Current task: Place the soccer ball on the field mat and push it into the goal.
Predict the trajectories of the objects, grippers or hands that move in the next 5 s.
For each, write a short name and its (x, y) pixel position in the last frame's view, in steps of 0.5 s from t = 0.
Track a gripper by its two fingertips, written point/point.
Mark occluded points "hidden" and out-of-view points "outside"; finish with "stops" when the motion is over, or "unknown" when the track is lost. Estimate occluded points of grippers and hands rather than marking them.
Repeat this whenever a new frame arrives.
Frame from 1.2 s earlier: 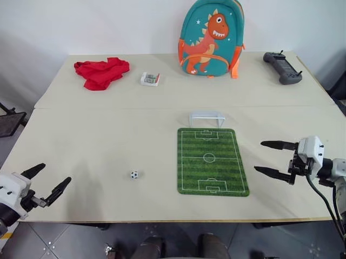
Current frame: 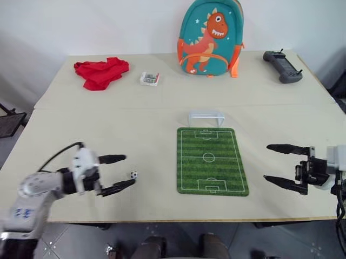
small black and white soccer ball: (134, 175) (133, 175) (135, 172) (174, 162) hidden hidden hidden (222, 184) stops
left gripper: (126, 156)/(135, 181) (134, 162)/(142, 185) (137, 167)/(142, 177) (176, 158)/(179, 168) (205, 168)/(208, 177) (223, 178)/(227, 190) (221, 171)/(228, 191) (221, 161)/(229, 184) (220, 178)/(223, 187) (224, 190)/(226, 195) (228, 193)/(230, 197)
right gripper: (267, 147)/(264, 176) (263, 154)/(260, 184) (254, 151)/(252, 183) (271, 146)/(268, 178) (279, 159)/(277, 191) (285, 174)/(282, 205) (292, 176)/(288, 206) (290, 178)/(286, 206) (296, 174)/(290, 202) (287, 171)/(282, 199) (278, 170)/(275, 199)

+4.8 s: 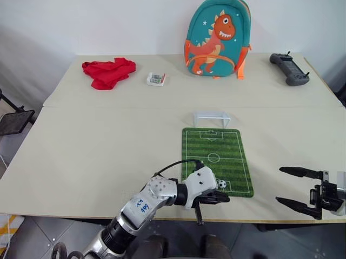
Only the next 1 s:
small black and white soccer ball: (222, 184) (222, 184) (207, 134)
left gripper: (228, 195)/(230, 200) (229, 189)/(231, 193) (219, 145)/(221, 148)
right gripper: (279, 169)/(276, 198) (276, 171)/(274, 201) (282, 159)/(269, 181)

